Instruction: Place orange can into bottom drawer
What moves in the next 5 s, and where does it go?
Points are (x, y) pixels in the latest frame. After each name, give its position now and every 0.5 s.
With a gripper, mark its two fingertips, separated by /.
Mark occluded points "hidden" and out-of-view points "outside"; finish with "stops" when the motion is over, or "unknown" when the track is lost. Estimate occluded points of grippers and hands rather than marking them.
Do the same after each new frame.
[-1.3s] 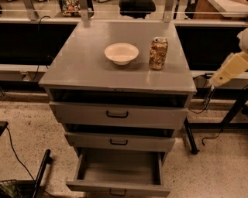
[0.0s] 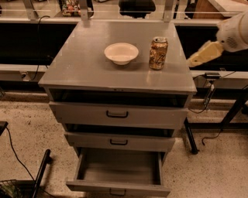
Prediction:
orange can: (158, 53) (158, 53) (158, 53) (158, 53) (158, 53) (158, 54) (157, 56) (161, 50) (166, 47) (174, 45) (177, 57)
robot gripper: (186, 65)/(218, 25) (167, 57)/(198, 27) (152, 52)/(183, 31) (146, 54)/(175, 32) (143, 52)/(170, 27) (144, 49)/(164, 33) (149, 51)/(156, 43) (152, 46)/(159, 38) (157, 45)/(164, 34) (164, 45)/(170, 29) (169, 58)/(174, 40)

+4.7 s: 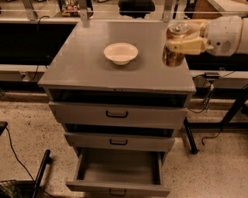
orange can: (176, 44) (177, 64) (177, 73) (175, 84) (176, 113) (177, 117) (172, 127) (165, 155) (162, 164) (157, 166) (155, 166)
robot gripper: (167, 44)/(172, 28) (170, 65)/(175, 46) (169, 75)/(174, 56) (168, 87)/(173, 68) (170, 116)/(174, 99) (171, 121)/(175, 103) (165, 131)/(170, 114) (160, 160)/(164, 143) (158, 169)/(160, 153) (151, 170)/(155, 156) (149, 171)/(152, 157)

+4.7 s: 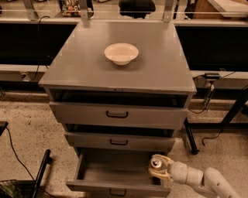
orange can: (155, 166) (153, 167) (146, 171) (145, 172) (145, 170) (145, 168) (145, 167) (140, 168) (138, 168) (138, 168) (137, 170)
robot gripper: (149, 171)/(153, 157) (147, 172)/(150, 158) (140, 175)/(144, 162) (139, 176)/(143, 163) (140, 173)/(144, 161) (141, 171)/(144, 159) (140, 171)/(144, 159) (136, 172)/(139, 160) (134, 172)/(138, 160) (134, 173)/(138, 159) (134, 178)/(139, 156)

